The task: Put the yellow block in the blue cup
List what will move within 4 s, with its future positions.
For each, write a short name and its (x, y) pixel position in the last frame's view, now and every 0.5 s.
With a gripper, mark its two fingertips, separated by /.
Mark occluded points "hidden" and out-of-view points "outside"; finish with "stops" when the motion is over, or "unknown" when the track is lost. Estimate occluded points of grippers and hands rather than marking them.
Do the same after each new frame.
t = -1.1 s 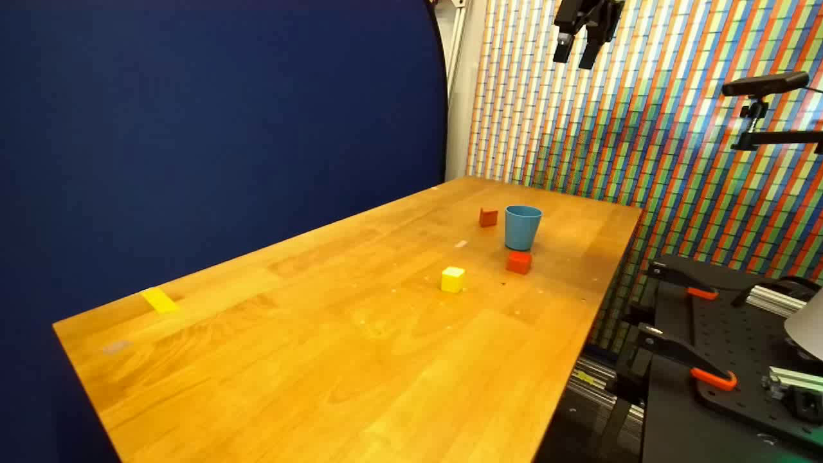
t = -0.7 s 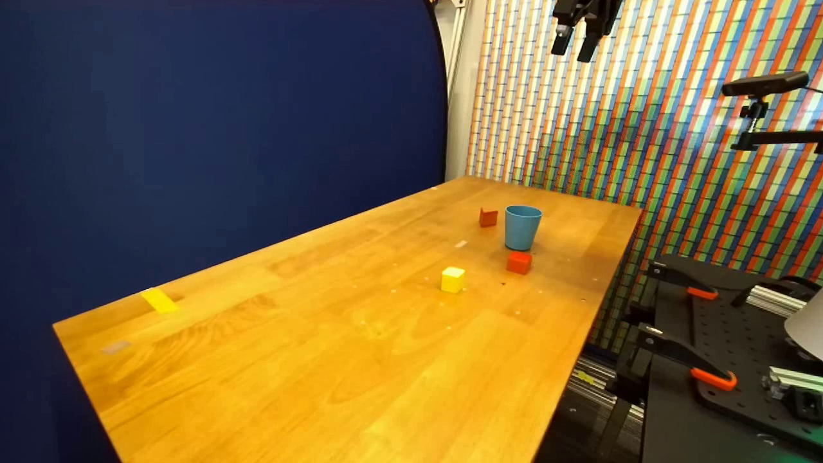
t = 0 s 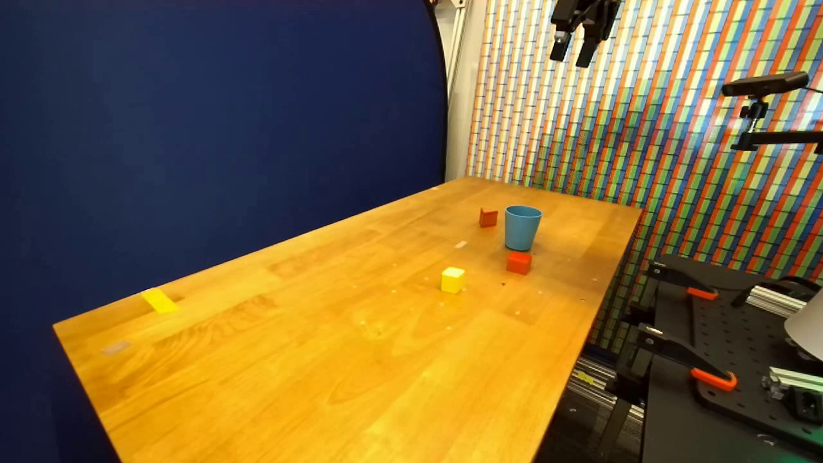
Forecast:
yellow block: (453, 279) (453, 279) (453, 279) (453, 279) (453, 279) (456, 270) (471, 228) hidden hidden
gripper: (580, 67)/(557, 62) (524, 144)/(502, 146) (475, 205)/(451, 212) (466, 253)/(440, 268) (455, 282)/(435, 296) (453, 279)/(441, 286) (475, 220)/(463, 223) (511, 182)/(497, 183) (535, 193)/(518, 193)

